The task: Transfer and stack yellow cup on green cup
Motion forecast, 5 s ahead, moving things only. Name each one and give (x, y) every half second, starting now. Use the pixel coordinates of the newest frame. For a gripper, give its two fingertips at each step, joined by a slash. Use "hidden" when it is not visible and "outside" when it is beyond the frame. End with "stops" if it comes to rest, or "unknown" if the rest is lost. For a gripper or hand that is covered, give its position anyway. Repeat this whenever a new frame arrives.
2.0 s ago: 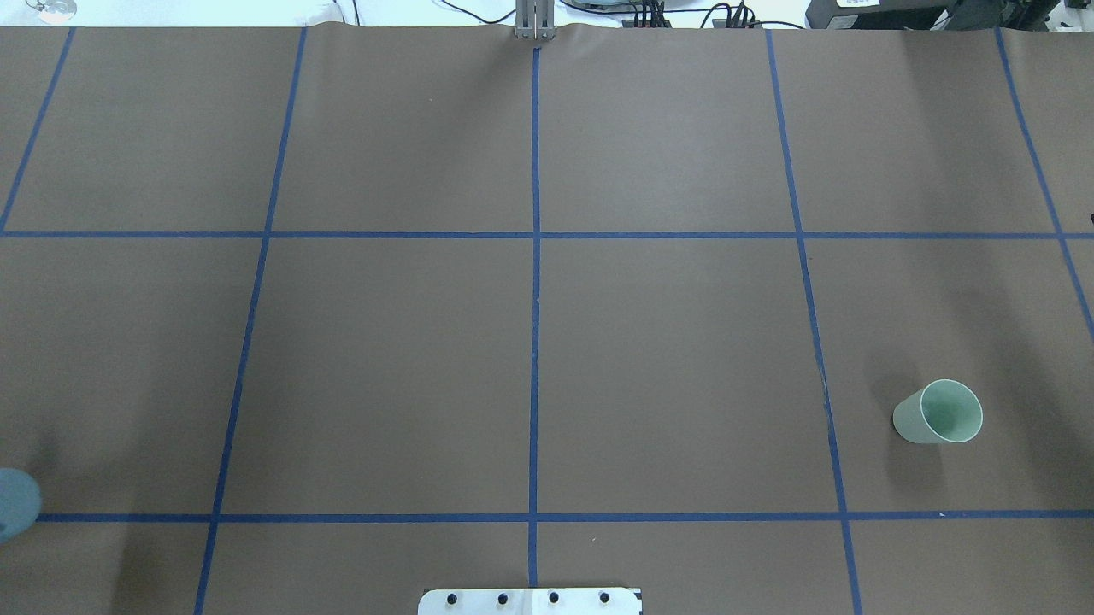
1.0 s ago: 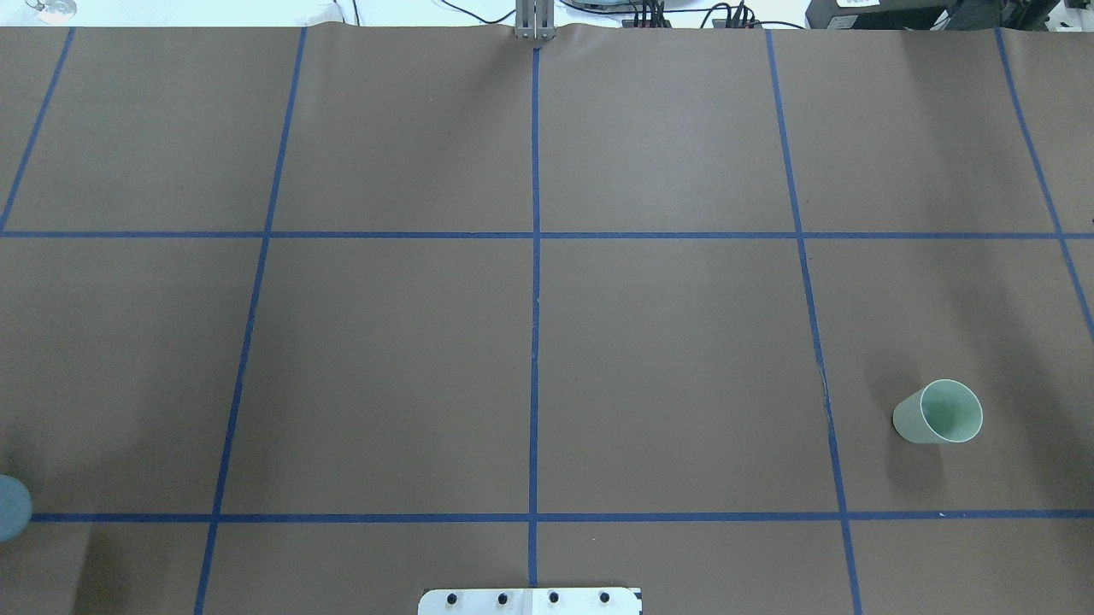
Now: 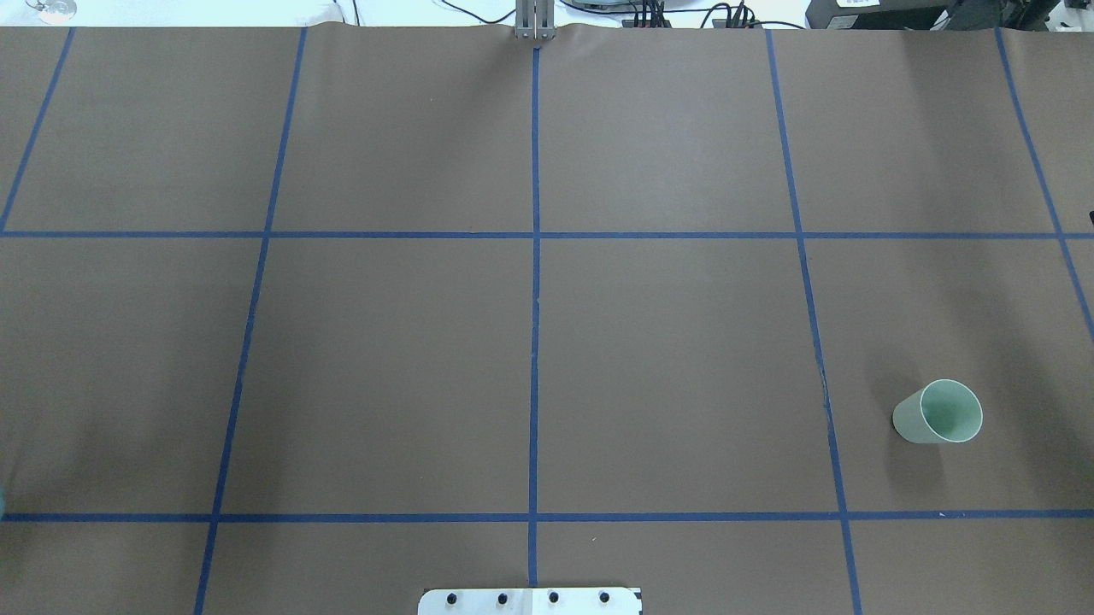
yellow cup: hidden hidden hidden (69, 169) (180, 135) (242, 192) (318, 264) (395, 336) (462, 396) (493, 416) (492, 400)
robot's left gripper: outside outside outside (38, 185)/(102, 162) (169, 142)/(228, 128) (238, 202)/(285, 204) (320, 261)/(358, 275) (411, 333)/(446, 354) (461, 399)/(496, 427) (494, 413)/(529, 446) (493, 390)/(523, 431)
robot's right gripper: outside (1086, 222)/outside (1071, 221)/outside (1061, 214)/outside (1007, 204)/(1068, 208) (874, 195)/(938, 203) (743, 196)/(805, 199) (629, 237)/(687, 233) (535, 280)/(595, 281) (495, 312)/(559, 315) (468, 323)/(535, 326)

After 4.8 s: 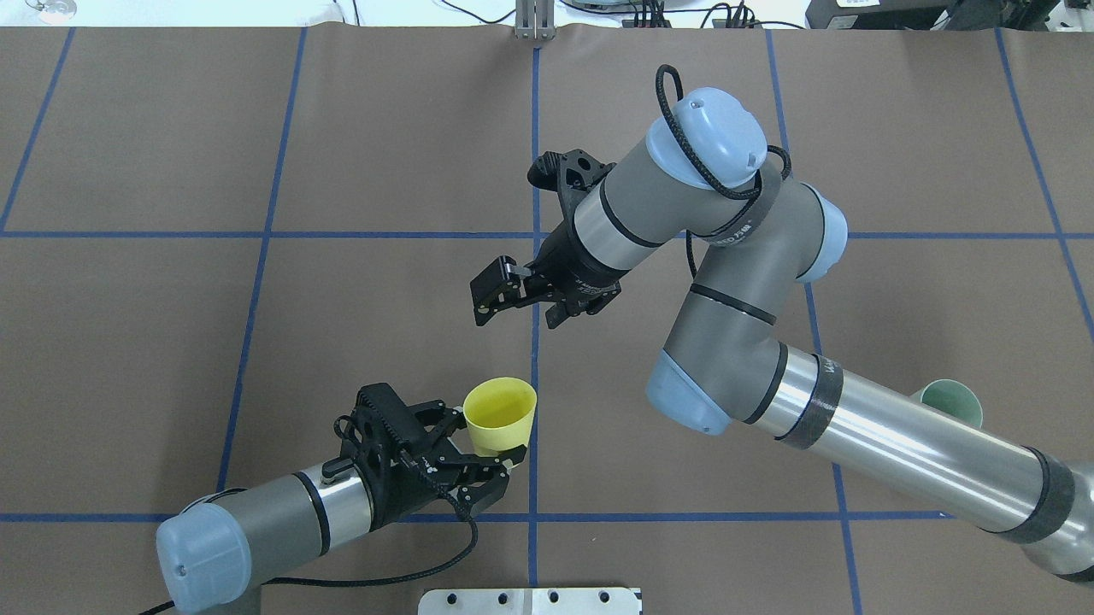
yellow cup: (501, 419) (482, 379) (465, 343) (464, 345) (465, 347) (470, 350) (474, 353) (477, 359) stops
robot's left gripper: (497, 410)/(531, 448) (479, 362)/(509, 402) (463, 333)/(491, 372) (461, 335)/(489, 374) (465, 338)/(494, 377) (464, 339)/(494, 378) (466, 346)/(495, 384) (469, 355)/(498, 393) (472, 359)/(501, 397) stops
robot's right gripper: (480, 318)/(546, 321) (463, 329)/(532, 331) (471, 337)/(538, 338) (475, 341)/(534, 342) (475, 351)/(526, 351) (480, 355)/(525, 356) (483, 356)/(520, 357) (481, 353)/(519, 353) (485, 350)/(522, 351) (491, 352)/(526, 353) (496, 357)/(520, 357)

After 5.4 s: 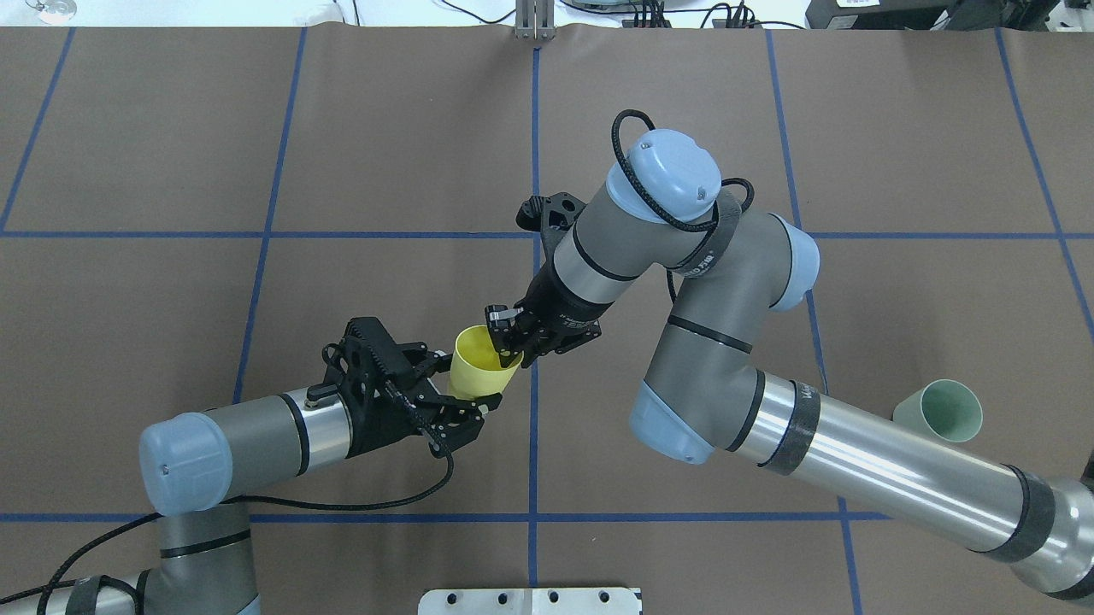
yellow cup: (484, 362) (484, 362) (487, 361) (523, 329) (613, 253) (725, 208) (845, 254) (930, 326) (965, 367) (969, 379) (962, 391)
robot's left gripper: (478, 360)/(507, 398) (478, 360)/(508, 398) (473, 355)/(509, 397) (461, 345)/(505, 393) (413, 330)/(459, 377) (269, 237)/(323, 273) (97, 184)/(160, 217) outside/(15, 195) outside/(3, 196) stops
robot's right gripper: (503, 360)/(521, 360) (507, 361)/(517, 362) (508, 361)/(512, 361) (541, 331)/(545, 331) (635, 246)/(638, 246) (747, 195)/(751, 195) (867, 241)/(870, 240) (968, 324)/(971, 323) (990, 359)/(994, 358) (994, 368)/(998, 368) (993, 377)/(997, 377)

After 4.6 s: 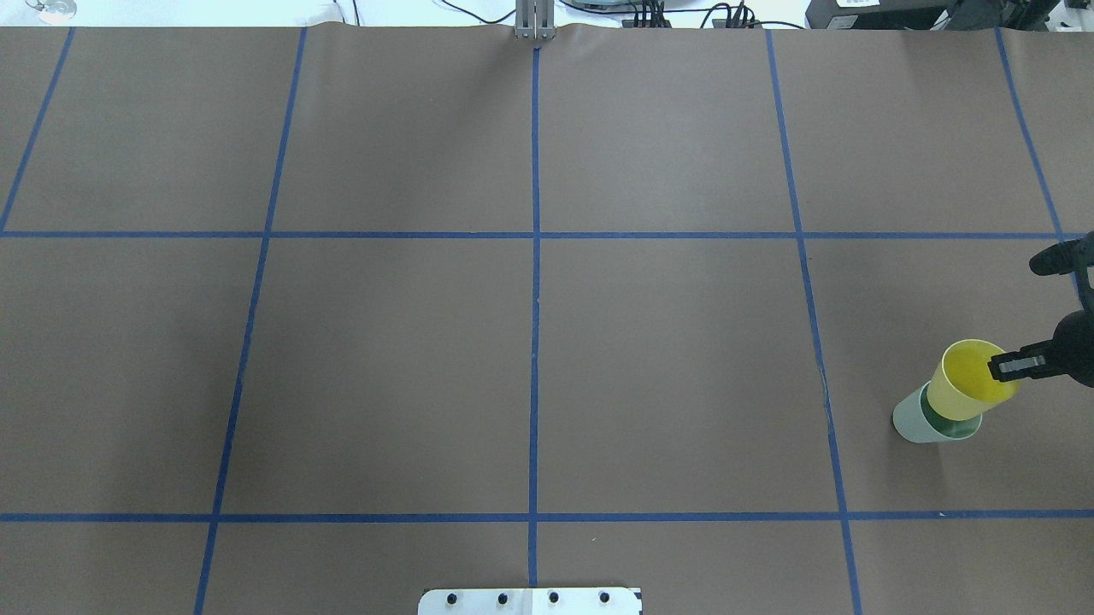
yellow cup: (969, 381) (960, 395) (952, 404) stops
robot's right gripper: (995, 371)/(998, 370) (990, 379)/(996, 378) (968, 385)/(1022, 375) (992, 361)/(1061, 347) (1080, 304)/outside outside outside outside outside outside outside

